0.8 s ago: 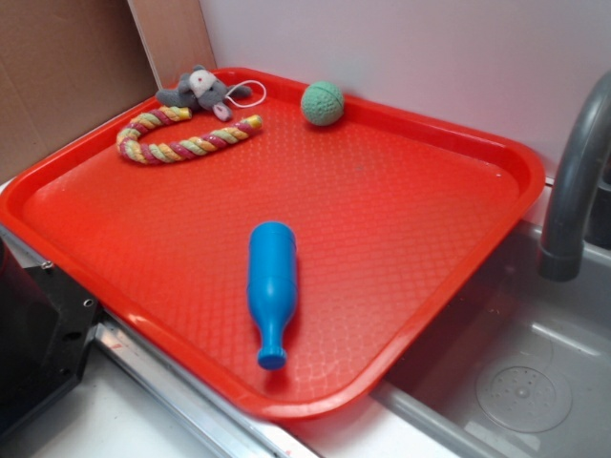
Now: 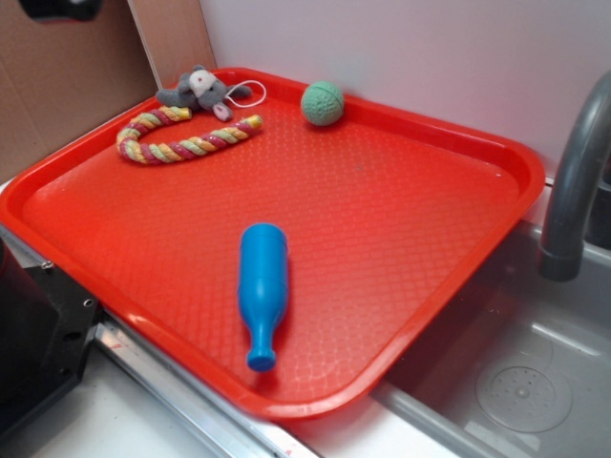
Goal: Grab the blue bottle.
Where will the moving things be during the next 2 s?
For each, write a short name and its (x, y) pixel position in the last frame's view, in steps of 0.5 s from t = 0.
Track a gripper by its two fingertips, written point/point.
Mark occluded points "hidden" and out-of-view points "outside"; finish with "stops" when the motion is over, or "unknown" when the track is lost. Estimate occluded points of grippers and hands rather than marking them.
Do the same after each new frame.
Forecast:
blue plastic bottle: (263, 286) (261, 287) (260, 287) (263, 287) (253, 259)
robot's right gripper: outside/(81, 27) (99, 127)/(197, 105) (191, 235)/(281, 215) (233, 293)/(315, 282) (238, 285)/(303, 277)

